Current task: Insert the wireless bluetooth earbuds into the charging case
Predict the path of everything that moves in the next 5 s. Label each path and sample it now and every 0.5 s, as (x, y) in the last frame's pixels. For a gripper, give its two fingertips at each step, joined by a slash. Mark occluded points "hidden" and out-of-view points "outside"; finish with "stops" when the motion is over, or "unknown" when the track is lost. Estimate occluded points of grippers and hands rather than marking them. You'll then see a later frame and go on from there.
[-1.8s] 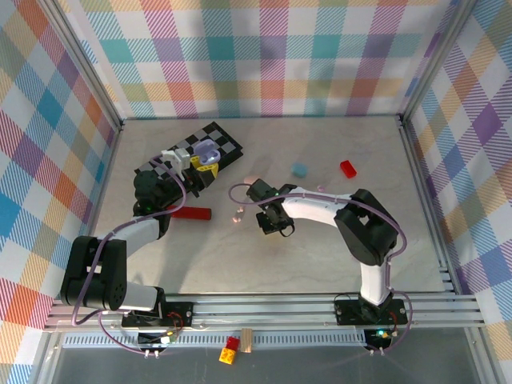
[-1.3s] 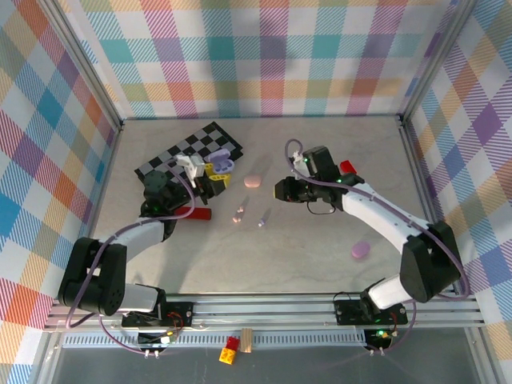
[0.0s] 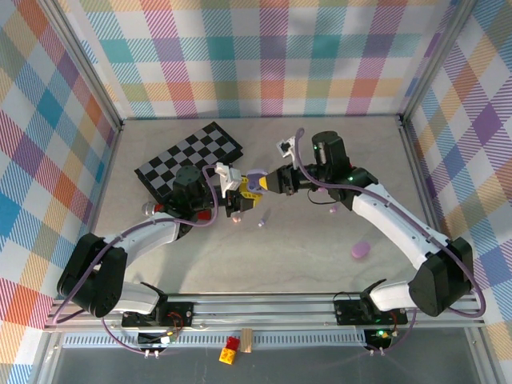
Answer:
lavender charging case: (257, 181) (257, 181) (257, 181) (258, 181) (252, 176) (246, 172) (241, 168) stops
lavender earbud: (258, 185) (257, 186) (256, 186) (256, 186) (253, 182) (249, 177) stops
robot's left gripper: (260, 187)/(262, 195) (260, 187)/(262, 195) (260, 188)/(262, 196) (260, 188)/(262, 196) (261, 187)/(263, 195) (248, 176)/(250, 184) (243, 174)/(246, 182) stops
robot's right gripper: (260, 182)/(263, 181) (260, 183)/(263, 182) (260, 184)/(264, 181) (261, 184)/(265, 181) (265, 184)/(271, 179) (284, 193)/(293, 192) (270, 215)/(280, 220) (260, 217)/(269, 222) (257, 217)/(263, 221) stops

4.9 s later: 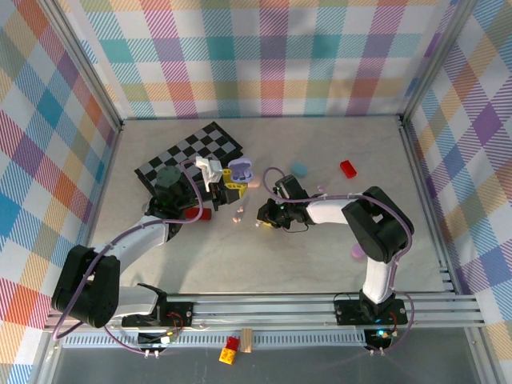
lavender charging case: (240, 170) (245, 171) (251, 171) (257, 169) (256, 169) (256, 167) (257, 166) (257, 168) (255, 171) (255, 168) (253, 166)
lavender earbud: (246, 176) (251, 176) (257, 175) (262, 173) hidden hidden hidden (262, 170) hidden hidden hidden
lavender earbud: (259, 222) hidden hidden hidden hidden hidden hidden (254, 172) hidden hidden hidden
robot's left gripper: (243, 176)/(246, 184) (245, 177)/(249, 184) (253, 175)/(257, 182) (258, 174)/(263, 181) (258, 173)/(263, 180) (258, 172)/(263, 180) (259, 171)/(263, 178) (259, 173)/(264, 181) (257, 174)/(262, 181) (254, 169)/(259, 176) (255, 166)/(259, 174)
robot's right gripper: (258, 219)/(261, 221) (276, 197)/(279, 198) (288, 171)/(292, 172) (263, 163)/(267, 163) (253, 168)/(257, 167) (252, 169)/(258, 168) (261, 166)/(270, 164) (263, 150)/(279, 150) (258, 155)/(273, 156) (265, 160)/(276, 163) (255, 161)/(260, 169)

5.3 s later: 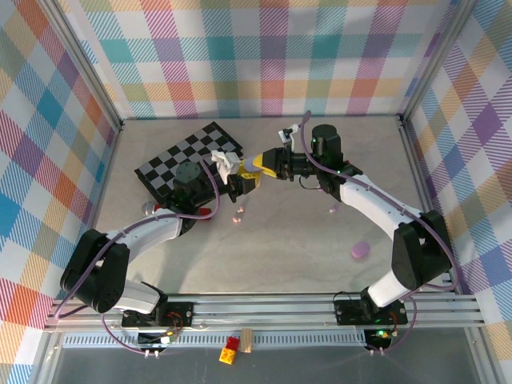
lavender charging case: (252, 165) (278, 172) (284, 182) (285, 185) (285, 185) (285, 185) (285, 185) hidden hidden hidden hidden
pink charging case: (252, 182) (252, 182) (252, 182) (252, 182) (252, 182) (252, 182) hidden hidden hidden (259, 179) (266, 183)
robot's left gripper: (255, 166)/(260, 173) (245, 161)/(261, 183) (236, 163)/(254, 183) (231, 162)/(249, 180) (214, 163)/(235, 174) (209, 160)/(230, 171) (209, 161)/(231, 172) (210, 161)/(231, 172) (210, 161)/(231, 173) (216, 164)/(234, 181) (235, 179)/(248, 203)
robot's right gripper: (254, 164)/(256, 167) (277, 170)/(280, 174) (284, 182)/(288, 186) (284, 178)/(296, 184) (263, 163)/(279, 159) (245, 178)/(259, 174) (245, 187)/(257, 183) (245, 191)/(255, 186) (246, 189)/(254, 184) (255, 190)/(261, 185) (268, 192)/(273, 185)

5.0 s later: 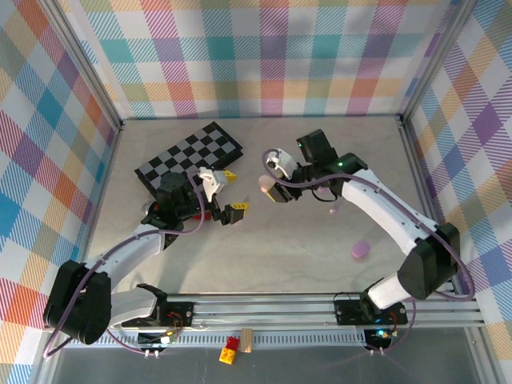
pink charging case: (266, 184) (266, 197) (266, 202) (267, 202) (267, 202) (269, 200) (271, 198) (266, 191) (242, 166) (229, 157) (223, 155)
robot's left gripper: (237, 179)/(249, 204) (263, 195)/(265, 216) (268, 198)/(268, 216) (269, 197)/(269, 213) (270, 201)/(269, 212) (269, 201)/(269, 210) (269, 201)/(269, 211) (263, 194)/(264, 203) (241, 170)/(243, 177) (227, 162)/(230, 169) (223, 160)/(226, 168)
robot's right gripper: (269, 193)/(273, 186) (271, 206)/(273, 198) (272, 211)/(274, 204) (273, 211)/(274, 204) (273, 211)/(274, 204) (275, 203)/(279, 191) (279, 190)/(286, 178) (280, 184)/(288, 170) (282, 176)/(294, 178) (248, 203)/(259, 208) (240, 203)/(246, 206)

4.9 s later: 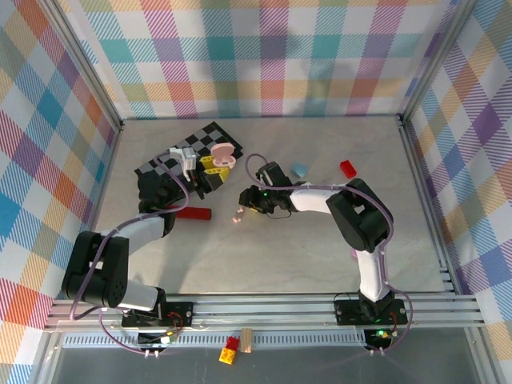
pink earbud: (240, 210) (240, 210) (239, 211) (236, 211) (235, 212) (240, 213) (255, 214) (274, 222) (281, 227) stops
robot's right gripper: (240, 203)/(247, 206) (237, 204)/(244, 207) (235, 205)/(241, 208) (234, 207)/(239, 210) (231, 209)/(237, 211) (233, 212)/(237, 213) (242, 211)/(246, 212) (280, 220)/(285, 221) (279, 225)/(286, 226) (274, 222)/(281, 223) (274, 223)/(279, 224)

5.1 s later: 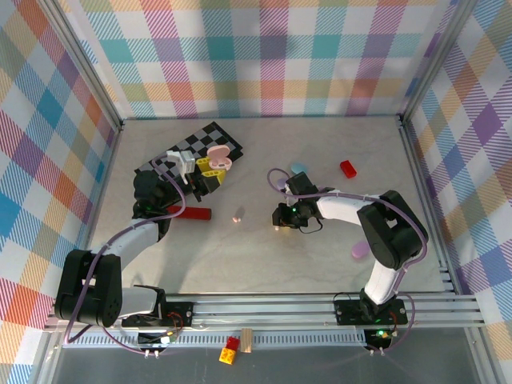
pink charging case: (219, 158) (219, 158) (219, 158) (227, 162) (241, 169) (250, 175) (257, 180) (261, 182) (261, 179) (243, 166) (220, 150)
pink earbud: (278, 227) (277, 227) (275, 226) hidden hidden hidden hidden (262, 187) (263, 185) (246, 172) (225, 155)
robot's left gripper: (219, 162)/(223, 169) (219, 162)/(223, 169) (219, 162)/(223, 169) (220, 163)/(224, 170) (238, 173)/(242, 181) (255, 180)/(257, 190) (260, 187)/(261, 197) (260, 185)/(261, 194) (260, 183)/(262, 192) (243, 167)/(246, 175) (213, 149)/(218, 156)
robot's right gripper: (274, 223)/(279, 224) (271, 223)/(276, 224) (272, 224)/(275, 225) (287, 214)/(290, 214) (294, 201)/(297, 201) (277, 187)/(279, 186) (264, 185)/(266, 183) (265, 185)/(266, 183) (262, 188)/(271, 179) (280, 188)/(291, 185) (240, 210)/(250, 209)

